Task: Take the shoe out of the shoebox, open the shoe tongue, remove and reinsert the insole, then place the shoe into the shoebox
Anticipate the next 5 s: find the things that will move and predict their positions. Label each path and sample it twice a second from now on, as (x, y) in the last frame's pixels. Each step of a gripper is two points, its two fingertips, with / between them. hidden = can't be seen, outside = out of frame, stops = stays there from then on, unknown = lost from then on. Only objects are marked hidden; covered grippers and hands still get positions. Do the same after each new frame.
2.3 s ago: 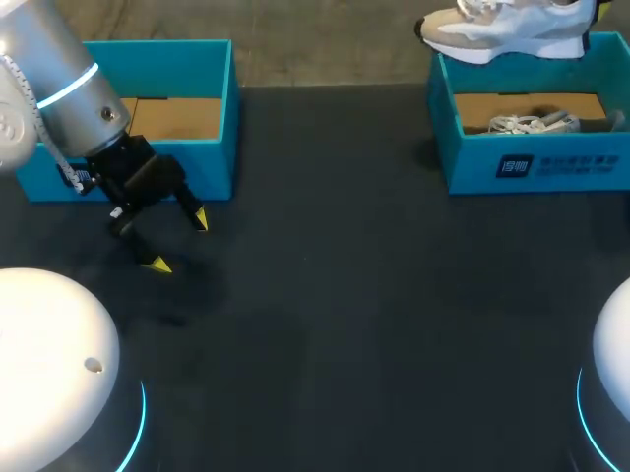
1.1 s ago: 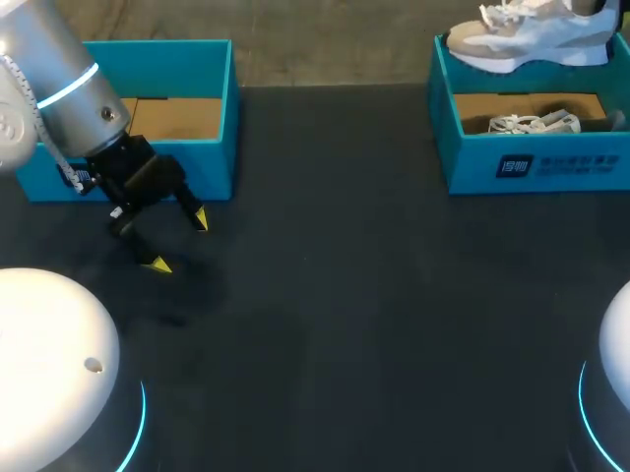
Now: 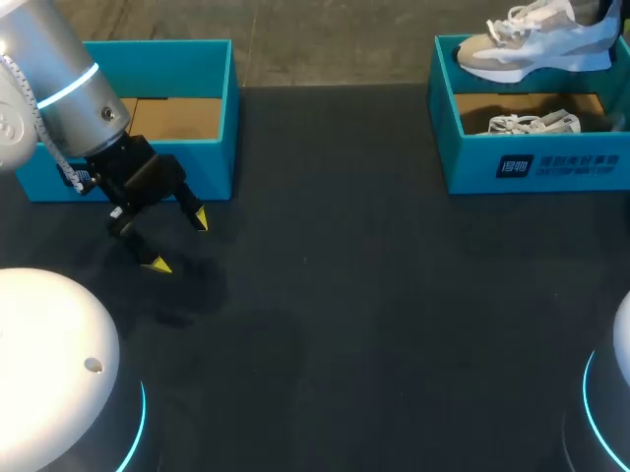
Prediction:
white and beige sneaker: (542, 43) (540, 46) (547, 58) (551, 71) (550, 75) (550, 79) (551, 73) (549, 65) (548, 69) (540, 74) (534, 81)
robot's right gripper: (613, 35)/(621, 33) (611, 41)/(619, 39) (618, 55)/(626, 53) (622, 69)/(628, 67) (619, 73)/(626, 71) (621, 78)/(628, 76) (622, 65)/(628, 63) (618, 57)/(626, 55) (613, 64)/(620, 62) (611, 65)/(618, 63) (601, 73)/(608, 71)

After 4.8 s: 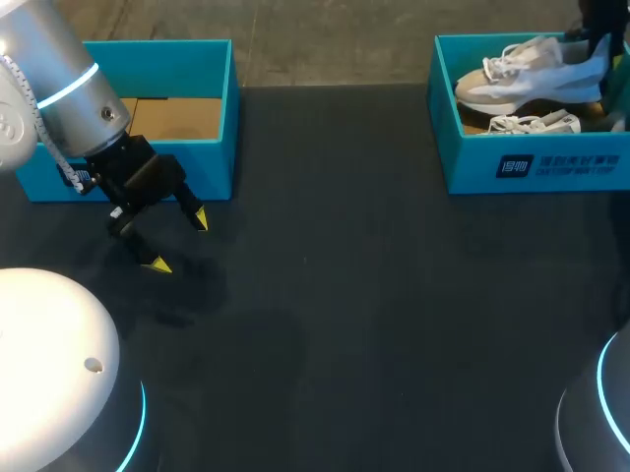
white and beige sneaker: (534, 78) (533, 87) (532, 94) (532, 98) (530, 98) stops
robot's right gripper: (604, 69)/(612, 67) (603, 80)/(610, 78) (601, 91)/(609, 89) (600, 98)/(607, 97) (594, 100)/(601, 99) (591, 93)/(598, 92) (588, 97)/(595, 96) (588, 98)/(595, 97) (585, 98)/(595, 96) (572, 91)/(608, 84) (567, 75)/(611, 68)

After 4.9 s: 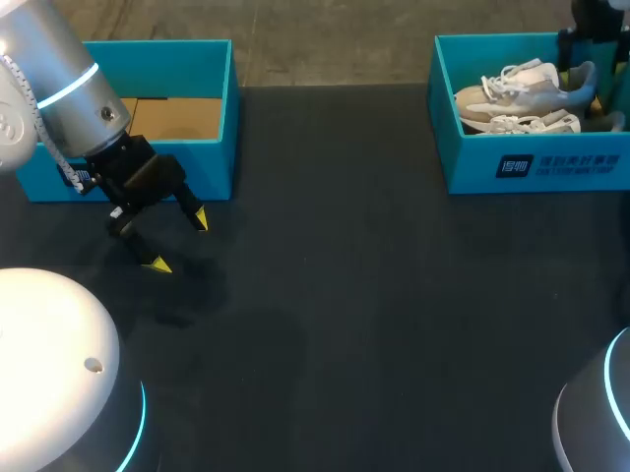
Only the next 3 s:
robot's left gripper: (200, 231)/(169, 269) (200, 231)/(169, 269) (200, 231)/(169, 269) (164, 198)/(150, 235) (120, 183)/(127, 221) (105, 174)/(128, 208) (72, 147)/(114, 162)
robot's right gripper: (568, 79)/(612, 72) (562, 61)/(607, 54) (560, 58)/(606, 52) (547, 74)/(594, 71) (548, 79)/(595, 79) (552, 79)/(601, 83) (560, 83)/(609, 90)

